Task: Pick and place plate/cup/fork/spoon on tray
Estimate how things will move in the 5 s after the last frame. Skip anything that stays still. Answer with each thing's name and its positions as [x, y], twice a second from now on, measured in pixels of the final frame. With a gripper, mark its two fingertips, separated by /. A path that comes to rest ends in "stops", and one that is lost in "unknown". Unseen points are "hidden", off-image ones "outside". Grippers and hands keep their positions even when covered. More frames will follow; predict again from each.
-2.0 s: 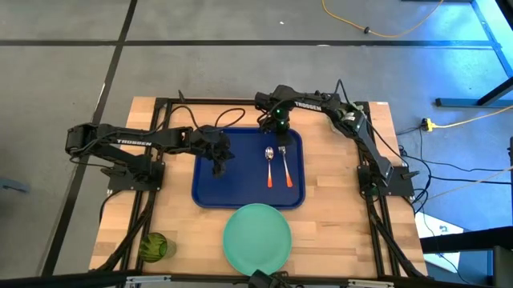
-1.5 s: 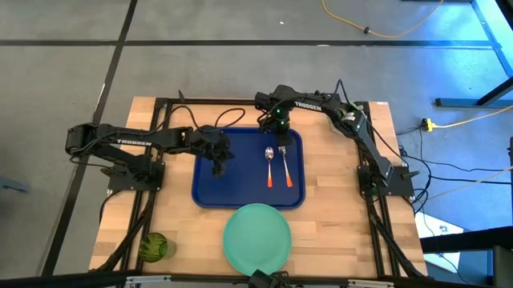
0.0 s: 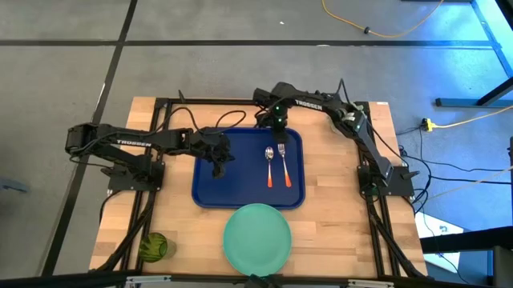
robot's right gripper: [276, 139]/[276, 138] [265, 159]/[265, 159] [259, 162]/[259, 162] [269, 154]/[269, 154] [280, 161]/[280, 161] [279, 165]/[279, 165] [280, 162]/[280, 162] [282, 160]/[282, 160] [283, 156]/[283, 156] [287, 154]/[287, 154] [268, 157]/[268, 157]

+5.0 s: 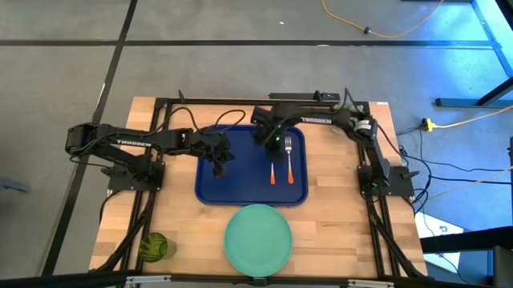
robot's right gripper: [268, 157]/[268, 157] [265, 161]/[265, 161] [271, 164]/[271, 164] [275, 161]/[275, 161] [276, 159]/[276, 159] [278, 156]/[278, 156] [275, 170]/[275, 170] [276, 175]/[276, 175] [272, 175]/[272, 175] stops

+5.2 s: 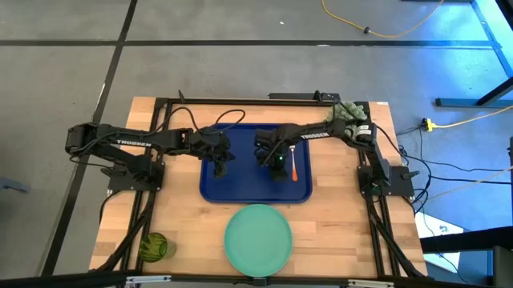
robot's left gripper: [235, 158]/[235, 158] [235, 158]/[235, 158] [235, 158]/[235, 158] [236, 162]/[236, 162] [234, 175]/[234, 175] [229, 186]/[229, 186] [226, 199]/[226, 202] [226, 207]/[228, 209] [228, 215]/[229, 218] [230, 221]/[231, 224] [232, 222]/[233, 225]
robot's right gripper: [272, 178]/[272, 178] [276, 180]/[276, 180] [273, 174]/[273, 174] [273, 179]/[272, 178] [267, 190]/[266, 188] [271, 199]/[270, 196] [267, 191]/[265, 188] [262, 186]/[260, 182] stops

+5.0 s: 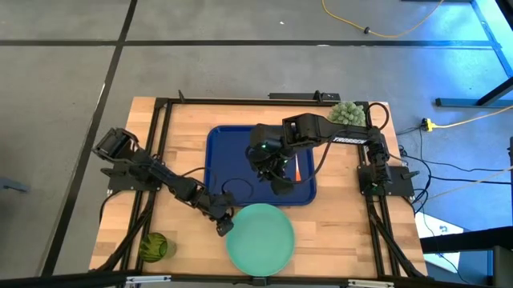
mint green plate: [261, 239] [260, 240] [260, 240] [255, 242] [251, 230] [248, 196] [247, 172] [248, 166] stops
robot's left gripper: [232, 222]/[233, 225] [234, 220]/[235, 223] [235, 219]/[236, 221] [236, 219]/[236, 219] [232, 198]/[232, 198] [232, 164]/[232, 164] [233, 147]/[233, 147] [235, 141]/[235, 141] [238, 136]/[238, 136] [237, 136]/[237, 136] [240, 142]/[241, 142]
robot's right gripper: [261, 183]/[259, 179] [260, 183]/[258, 179] [260, 183]/[258, 179] [260, 183]/[259, 179] [261, 185]/[260, 181] [265, 187]/[263, 183] [265, 173]/[265, 168] [269, 162]/[269, 157] stops

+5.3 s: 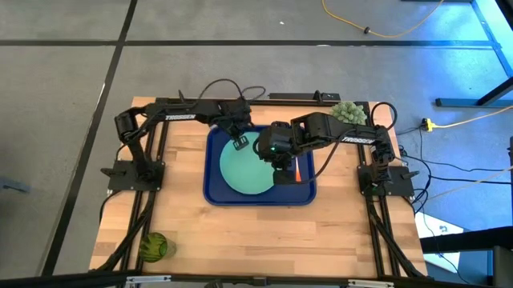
robot's left gripper: [242, 134]/[243, 135] [232, 132]/[233, 133] [222, 140]/[222, 140] [229, 140]/[229, 140] [232, 145]/[232, 145] [226, 141]/[226, 141] [205, 158]/[205, 158] [178, 198]/[178, 198] [158, 215]/[157, 218] [157, 225]/[156, 229] [159, 236]/[157, 240]
robot's right gripper: [270, 162]/[270, 157] [270, 162]/[270, 157] [270, 162]/[270, 157] [270, 162]/[270, 157] [270, 162]/[270, 157] [270, 162]/[270, 157] [271, 162]/[270, 157] [272, 163]/[270, 158] [271, 176]/[269, 172] stops

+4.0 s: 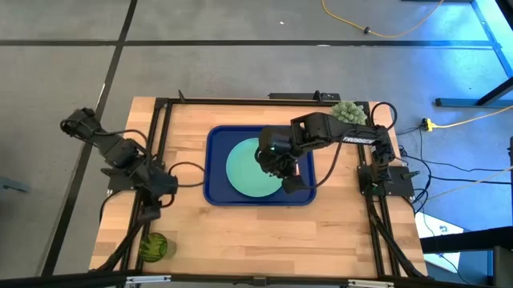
translucent green cup: [157, 247] [157, 247] [157, 247] [157, 247] [157, 247] [158, 247] [165, 239] [183, 202] [197, 161] [208, 139] [214, 136]
robot's left gripper: [158, 215]/[157, 218] [157, 225]/[156, 229] [159, 236]/[157, 240] [160, 239]/[159, 243] [161, 231]/[160, 236] [163, 233]/[162, 238] [166, 233]/[166, 233] [181, 189]/[181, 189] [198, 140]/[198, 140] [209, 126]/[209, 127] [214, 125]/[214, 125]
robot's right gripper: [271, 176]/[269, 172] [270, 176]/[268, 172] [269, 176]/[268, 172] [269, 176]/[268, 172] [269, 176]/[267, 172] [269, 176]/[267, 172] [269, 176]/[267, 172] [268, 168]/[267, 164] [267, 152]/[267, 148] [267, 141]/[269, 137] [267, 141]/[269, 137]

